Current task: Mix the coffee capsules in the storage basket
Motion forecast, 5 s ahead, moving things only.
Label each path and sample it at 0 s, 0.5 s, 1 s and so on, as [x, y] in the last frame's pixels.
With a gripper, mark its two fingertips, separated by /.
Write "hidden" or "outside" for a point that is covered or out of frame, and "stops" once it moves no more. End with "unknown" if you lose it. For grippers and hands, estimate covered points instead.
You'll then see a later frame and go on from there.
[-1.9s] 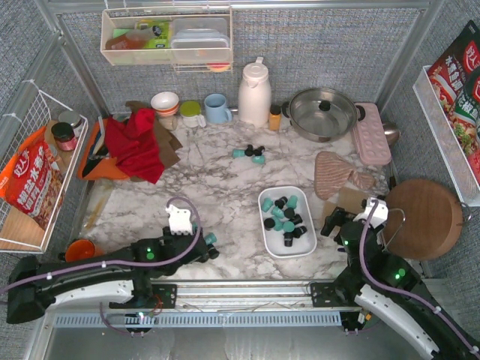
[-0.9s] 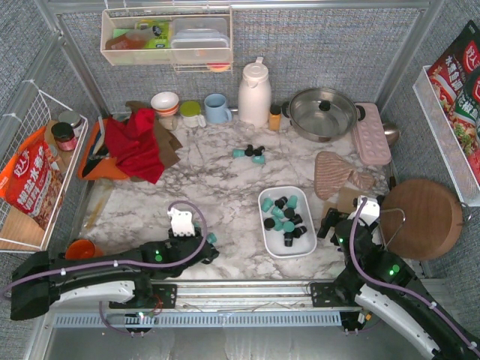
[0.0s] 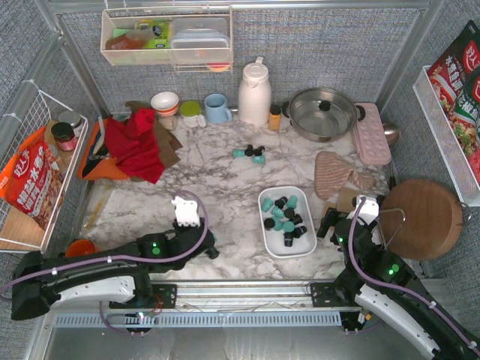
robot's left gripper: [196, 234]/[208, 234] [239, 206]/[251, 210] [271, 220]/[285, 228] [225, 208]/[248, 214] [174, 212]/[197, 212] [145, 210]/[168, 207] [139, 211]/[160, 208] [140, 211]/[161, 207] [140, 211]/[162, 208] [141, 211]/[163, 208] [146, 212]/[170, 209]
robot's right gripper: [324, 218]/[351, 224] [322, 219]/[349, 224] [321, 219]/[348, 223] [307, 224]/[329, 222] [262, 219]/[281, 209] [206, 227]/[221, 218] [202, 242]/[215, 234] [204, 249]/[219, 239] [205, 243]/[217, 234] [209, 234]/[219, 228] [264, 210]/[276, 206]

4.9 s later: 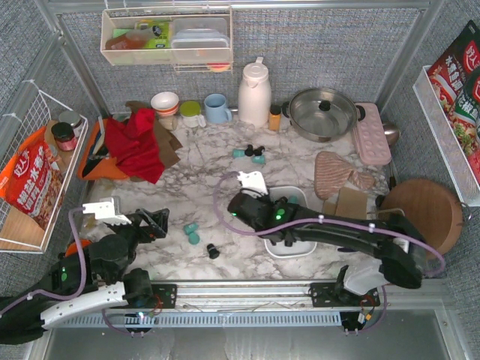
robot's left gripper: [144, 212]/[168, 209] [182, 221]/[209, 225] [200, 242]/[224, 252] [200, 249]/[220, 256] [201, 244]/[222, 250] [205, 245]/[224, 252] [209, 245]/[222, 250] [218, 228]/[231, 233] [259, 218]/[270, 226] [276, 226]/[290, 239] [235, 209]/[259, 218]
robot's right gripper: [252, 209]/[264, 205] [285, 219]/[296, 217] [283, 232]/[304, 227] [284, 234]/[305, 228] [283, 236]/[305, 231] [282, 237]/[304, 231] [281, 236]/[302, 230] [279, 235]/[300, 229] [296, 227]/[319, 225] [310, 229]/[332, 229] [309, 230]/[332, 229]

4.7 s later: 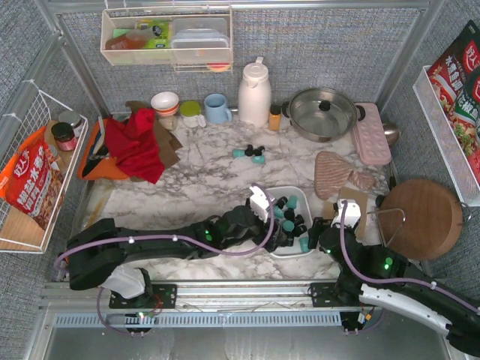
teal coffee capsule: hidden hidden hidden hidden hidden hidden [238, 230] [280, 246] [289, 250] stops
robot's left gripper: [268, 220]/[286, 236] [204, 210]/[230, 212] [180, 230]/[198, 227] [182, 235]/[198, 233] [186, 235]/[198, 234] [192, 230]/[200, 229] [244, 213]/[251, 216] [283, 234]/[293, 243] [235, 212]/[256, 218] [175, 225]/[201, 221] [175, 229]/[200, 222]

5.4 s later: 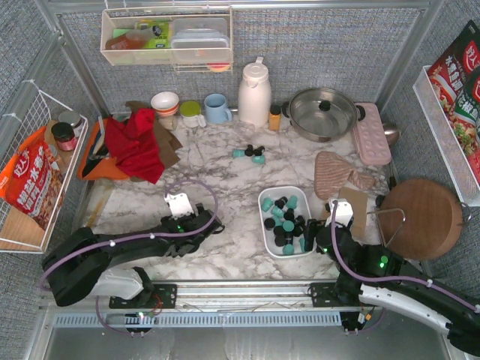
robot's left gripper: [179, 230]/[203, 221] [184, 230]/[198, 224] [191, 221]/[204, 218] [236, 205]/[247, 207] [271, 216]/[282, 221] [279, 226]/[291, 233] [281, 231]/[294, 239] [282, 229]/[297, 239] [280, 222]/[296, 232] [219, 196]/[247, 202] [154, 198]/[185, 202]
robot's right gripper: [305, 232]/[328, 229] [305, 232]/[328, 229] [305, 232]/[328, 229] [305, 232]/[327, 229] [304, 232]/[327, 229] [305, 231]/[328, 229] [305, 231]/[328, 229] [305, 231]/[328, 228] [306, 230]/[329, 228] [289, 207]/[314, 202] [240, 156]/[264, 155]

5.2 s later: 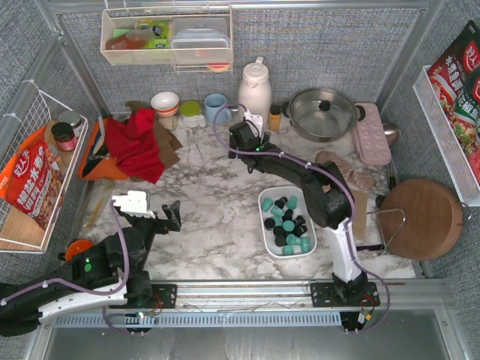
robot's left gripper: [149, 198]/[179, 200] [148, 198]/[178, 200] [146, 198]/[177, 199] [143, 198]/[174, 199] [141, 198]/[171, 198] [139, 198]/[169, 198] [138, 198]/[168, 198] stops
robot's right gripper: [237, 149]/[259, 150] [246, 152]/[267, 154] [250, 153]/[267, 155] [251, 154]/[266, 156] [253, 156]/[264, 157] [255, 152]/[265, 153] [274, 172]/[286, 173] [284, 196]/[302, 196] [269, 170]/[287, 170] [259, 146]/[272, 137] [256, 150]/[265, 139]

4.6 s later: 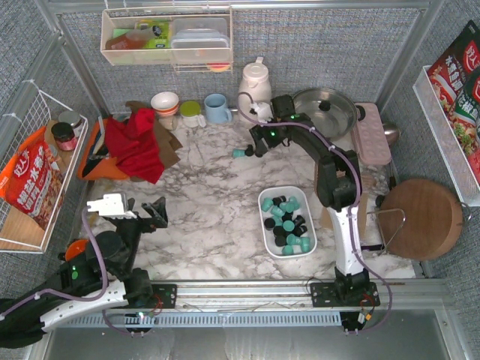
black coffee capsule: [259, 151] [259, 151] [259, 151] [260, 150] [264, 144] hidden hidden hidden [270, 235] stops
robot's right gripper: [257, 150]/[269, 141] [256, 152]/[266, 141] [256, 158]/[263, 148] [257, 156]/[262, 149] [265, 149]/[272, 143] [272, 196]/[281, 190] [274, 234]/[283, 226] [266, 237]/[280, 224] [260, 202]/[277, 190] [250, 163]/[260, 148] [246, 152]/[251, 136]

